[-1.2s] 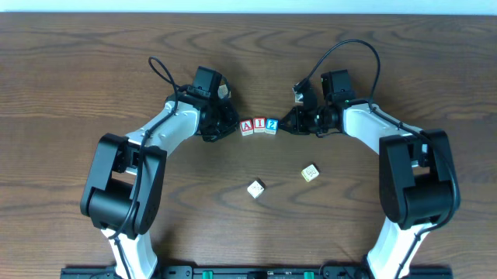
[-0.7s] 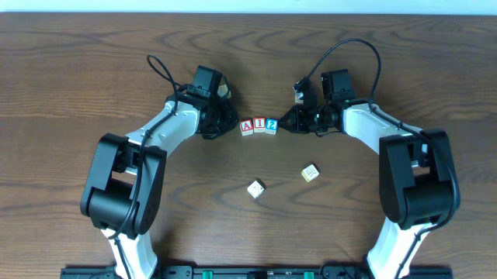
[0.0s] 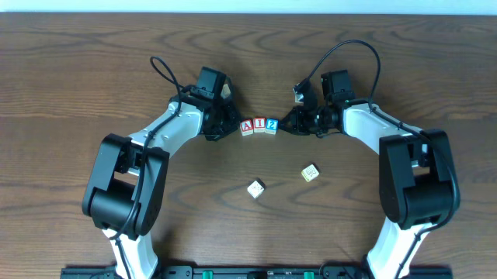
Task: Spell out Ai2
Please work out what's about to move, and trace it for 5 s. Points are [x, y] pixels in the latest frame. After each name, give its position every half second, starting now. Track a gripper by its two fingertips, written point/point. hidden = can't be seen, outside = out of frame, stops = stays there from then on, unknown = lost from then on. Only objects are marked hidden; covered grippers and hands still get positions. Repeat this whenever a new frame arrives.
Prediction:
left gripper: [240, 122]/[238, 126] [241, 122]/[239, 126] [243, 122]/[241, 125] [238, 117]/[237, 120] [227, 108]/[226, 112] [215, 99]/[215, 119] [211, 100]/[212, 126] [191, 122]/[195, 151] [134, 162]/[148, 199] [148, 176]/[161, 210] [153, 176]/[166, 210]
right gripper: [279, 124]/[279, 127] [279, 124]/[279, 127] [279, 124]/[279, 127] [288, 118]/[288, 122] [305, 108]/[305, 111] [314, 94]/[315, 98] stops

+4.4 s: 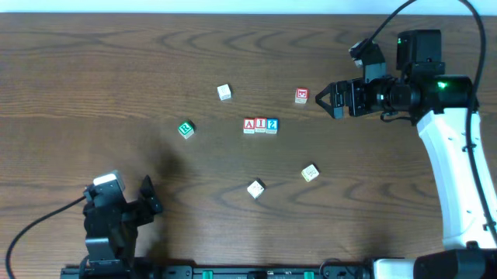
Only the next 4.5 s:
right gripper: [315, 97]/[316, 100] [315, 97]/[316, 100] [315, 97]/[316, 100] [323, 114]/[323, 125] [335, 142]/[335, 166] [348, 170]/[347, 207] [342, 183]/[340, 218] stops

